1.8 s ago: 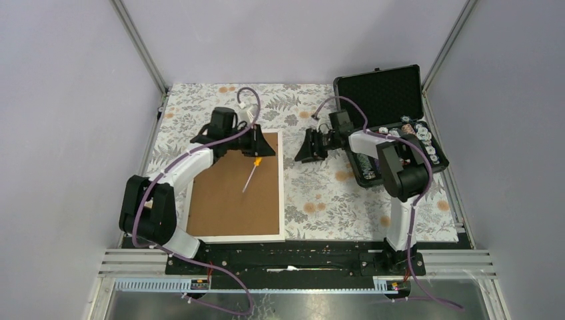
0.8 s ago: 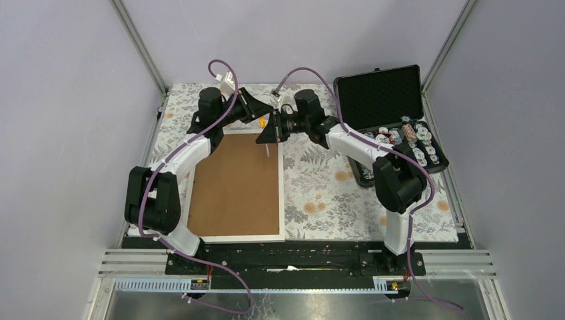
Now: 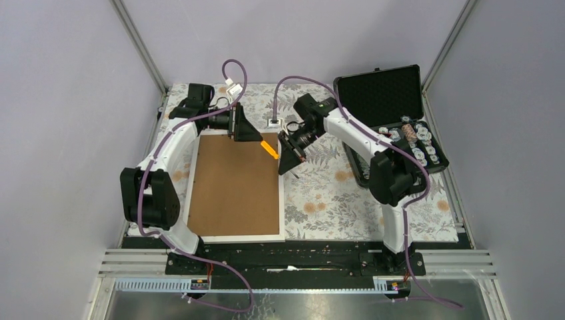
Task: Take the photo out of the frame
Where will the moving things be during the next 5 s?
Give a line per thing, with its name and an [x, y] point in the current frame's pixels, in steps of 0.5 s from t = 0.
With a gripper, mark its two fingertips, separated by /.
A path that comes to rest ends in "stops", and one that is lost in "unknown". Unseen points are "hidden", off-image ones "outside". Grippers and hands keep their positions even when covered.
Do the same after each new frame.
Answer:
orange-handled screwdriver: [279, 159] [282, 164] [283, 165] [284, 166] [284, 166] [270, 154] [255, 140] [253, 137] [255, 141] stops
robot's left gripper: [261, 134]/[263, 138] [266, 148]/[266, 156] [278, 157]/[277, 164] [278, 160]/[278, 162] [279, 160]/[279, 162] [265, 142]/[266, 141] [245, 137]/[247, 135] [244, 136]/[246, 135] [246, 140]/[248, 138] stops
robot's right gripper: [279, 173]/[279, 173] [283, 180]/[283, 180] [282, 180]/[282, 180] [282, 181]/[282, 181] [284, 181]/[281, 176] [292, 159]/[300, 146] [290, 128]/[305, 119] [284, 144]/[296, 146] [284, 147]/[290, 149] [281, 146]/[286, 147] [280, 146]/[282, 147]

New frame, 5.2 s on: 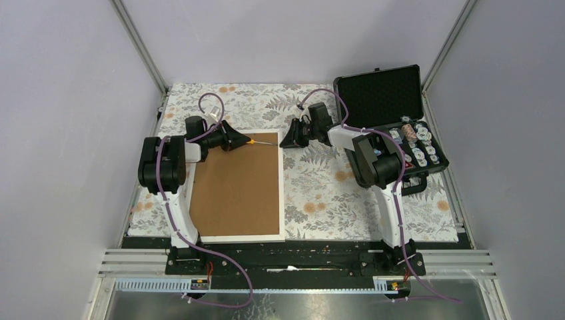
orange-handled screwdriver: [258, 142] [259, 141] [261, 139] [263, 144] [265, 147] [273, 141] [271, 140] [266, 146] [266, 149] [267, 144] [268, 128]
robot's left gripper: [250, 140]/[251, 139] [253, 138]/[254, 136] [257, 135]/[259, 134] [255, 147]/[256, 145] [270, 156]/[271, 154] [281, 151]/[282, 149] [270, 138]/[271, 136] [263, 151]/[264, 151] [268, 158]/[270, 159] [269, 156]/[271, 157] [255, 125]/[260, 121]
robot's right gripper: [280, 146]/[282, 147] [280, 146]/[282, 147] [281, 146]/[282, 147] [281, 146]/[282, 147] [282, 140]/[283, 141] [277, 142]/[278, 142] [272, 148]/[280, 150] [283, 123]/[290, 126] [277, 130]/[281, 134] [278, 137]/[278, 137] [279, 109]/[279, 109]

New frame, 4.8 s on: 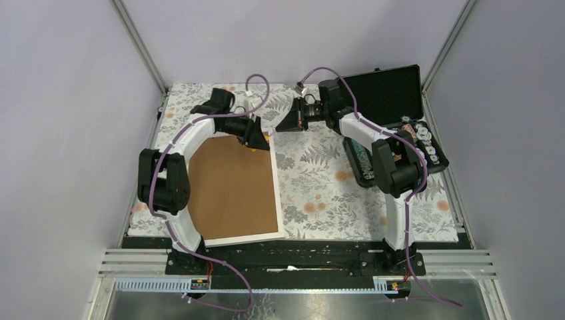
orange-handled screwdriver: [267, 139] [269, 116] [269, 103] [263, 108] [261, 107] [254, 111] [246, 131] [244, 139] [248, 139] stops
robot's left gripper: [265, 145]/[270, 148] [262, 121]/[262, 112] [267, 116]/[266, 107] [262, 109]/[261, 103] [263, 105]/[262, 103] [253, 113]/[253, 111] [240, 133]/[241, 133] [243, 140]/[244, 139] [245, 139]/[247, 138] stops
robot's right gripper: [277, 129]/[277, 129] [280, 96]/[280, 96] [278, 100]/[278, 100] [273, 101]/[273, 101] [270, 103]/[270, 103] [274, 104]/[279, 111] [283, 121]/[292, 126] [272, 138]/[278, 141] [271, 142]/[276, 144] stops

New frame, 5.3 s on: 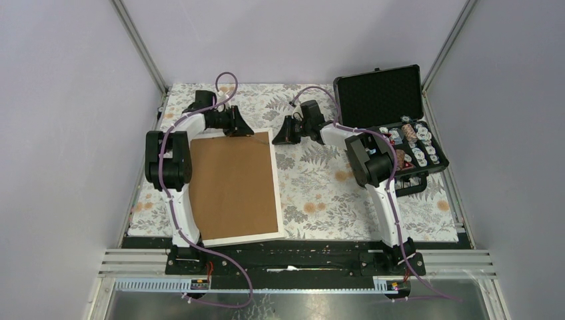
orange-handled screwdriver: [252, 137] [256, 136] [259, 134] [263, 131] [262, 135] [258, 142] [257, 138] [256, 136] [257, 142] [258, 148] [259, 153]
robot's left gripper: [253, 134]/[255, 133] [258, 132]/[260, 131] [262, 129]/[264, 129] [273, 122]/[276, 123] [272, 126]/[275, 126] [257, 119]/[258, 118] [258, 119]/[259, 118] [254, 117]/[255, 115] [255, 115]/[256, 114] [250, 124]/[256, 122] [251, 146]/[255, 147]
robot's right gripper: [272, 143]/[273, 144] [272, 143]/[273, 144] [273, 143]/[273, 144] [273, 143]/[273, 144] [273, 142]/[275, 143] [271, 128]/[280, 126] [248, 148]/[254, 138] [250, 145]/[256, 137] [259, 141]/[262, 136] [262, 149]/[262, 149] [266, 161]/[266, 161]

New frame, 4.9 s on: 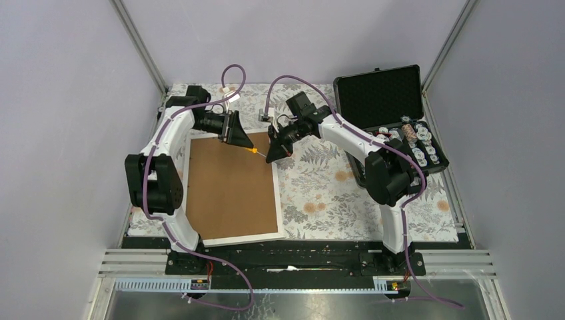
white picture frame with brown backing: [232, 186] [232, 186] [232, 186] [231, 186] [231, 186] [231, 186] [231, 185] [234, 184] [243, 182] stops
orange-handled screwdriver: [259, 153] [259, 154] [259, 154] [233, 142] [225, 140] [224, 141] [224, 140] [224, 138] stops
robot's left gripper: [250, 145]/[254, 146] [255, 149]/[257, 150] [261, 153]/[262, 154] [238, 143]/[239, 143] [221, 138]/[223, 137] [222, 140]/[224, 139] [222, 140]/[224, 139] [222, 138]/[224, 137] stops
robot's right gripper: [266, 161]/[266, 161] [266, 161]/[266, 161] [267, 162]/[267, 162] [266, 144]/[269, 132] [266, 134]/[276, 123] [254, 131]/[264, 118] [254, 135]/[261, 127] [265, 129]/[267, 127] [288, 134]/[292, 133] [286, 139]/[295, 132] [286, 140]/[289, 138]

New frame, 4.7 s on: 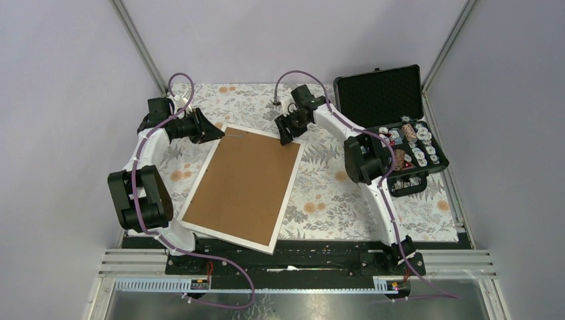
white picture frame with brown backing: [245, 184] [245, 184] [245, 184] [246, 184] [246, 183] [248, 179] [256, 171] [260, 170] [254, 178] stops
orange-handled screwdriver: [224, 135] [224, 133] [215, 137] [206, 141] [202, 143] [203, 141] [204, 141] [204, 144] stops
robot's left gripper: [222, 135]/[224, 133] [222, 134]/[224, 132] [220, 134]/[222, 132] [209, 144]/[211, 143] [204, 144]/[207, 143] stops
robot's right gripper: [282, 145]/[290, 139] [287, 141]/[290, 139] [310, 141]/[310, 141] [298, 139]/[312, 136] [262, 136]/[273, 125] [269, 136]/[277, 129] [288, 121]/[293, 118] [297, 130]/[302, 129] [294, 148]/[307, 144] [276, 131]/[288, 122] [282, 127]/[286, 125]

